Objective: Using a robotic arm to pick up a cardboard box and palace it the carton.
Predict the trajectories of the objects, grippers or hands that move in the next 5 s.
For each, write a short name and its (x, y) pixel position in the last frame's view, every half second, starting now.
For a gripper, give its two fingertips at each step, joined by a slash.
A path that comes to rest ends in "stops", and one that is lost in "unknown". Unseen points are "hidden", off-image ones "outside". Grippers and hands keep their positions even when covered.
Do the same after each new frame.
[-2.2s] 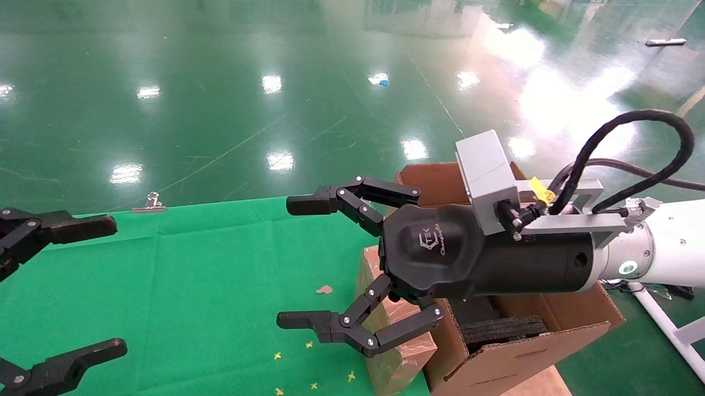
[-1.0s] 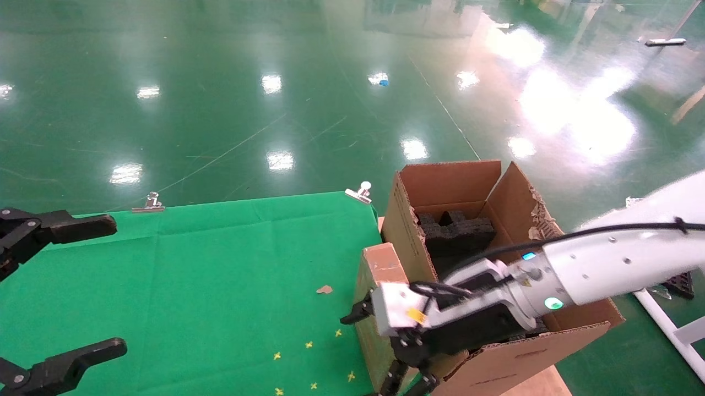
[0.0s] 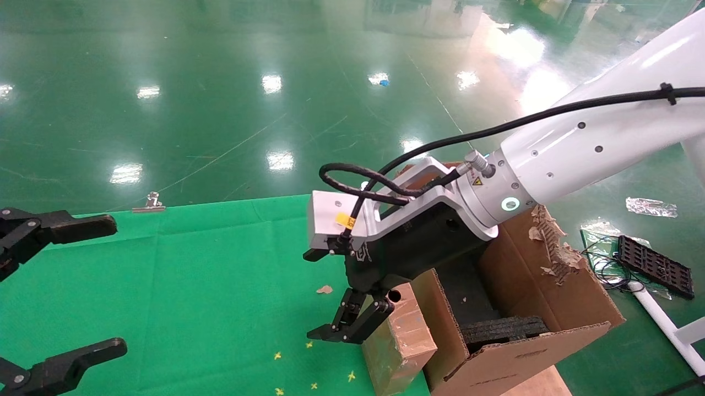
small brown cardboard box: (392, 320) (392, 320) (392, 320) (392, 320) (392, 320) (393, 320) (395, 319) (382, 279) (376, 195) (468, 124) (531, 191)
robot's left gripper: outside/(25, 278) outside/(25, 278) outside/(25, 278) outside/(25, 278) outside/(25, 278) outside/(25, 278) outside/(25, 278) (36, 394)/(31, 281) (53, 365)/(49, 296) (61, 337)/(59, 316) (61, 332)/(60, 320)
robot's right gripper: (321, 333)/(316, 273) (340, 321)/(332, 264) (371, 300)/(361, 247) (395, 314)/(388, 262) (385, 311)/(405, 273) (378, 318)/(409, 292) (386, 331)/(414, 305) (392, 324)/(411, 306) (382, 201)/(390, 194) (478, 124)/(485, 120) (532, 198)/(540, 197)

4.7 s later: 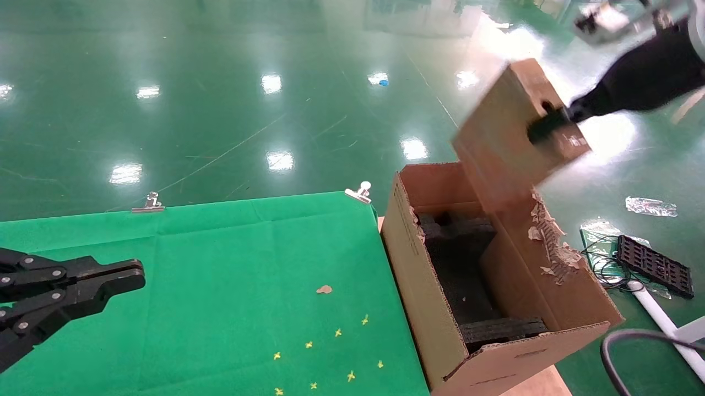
small brown cardboard box: (520, 135) (538, 228) (535, 252) (530, 262) (523, 259) (523, 249) (523, 250) (518, 269) (514, 278) (514, 279) (499, 291)
robot's left gripper: (61, 332)/(60, 320) (61, 337)/(59, 316) (55, 360)/(51, 298) (38, 391)/(33, 283) outside/(25, 278) stops
robot's right gripper: (509, 152)/(517, 149) (539, 221)/(548, 219) (541, 249)/(549, 248) (528, 269)/(535, 268) (522, 255)/(527, 254) (527, 233)/(532, 232) (525, 248)/(529, 247) (519, 275)/(522, 274) (515, 286)/(519, 285) (514, 281)/(524, 279) (507, 248)/(530, 242)

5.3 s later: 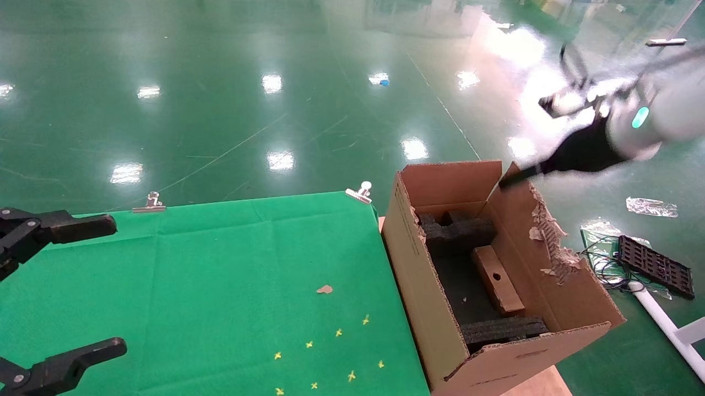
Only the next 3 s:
robot's right gripper: (503, 193)/(533, 183) (478, 161)/(510, 148) (384, 209)/(407, 191) (319, 243)/(337, 213) (290, 273)/(301, 219) (294, 322)/(297, 232) (295, 327)/(297, 234)

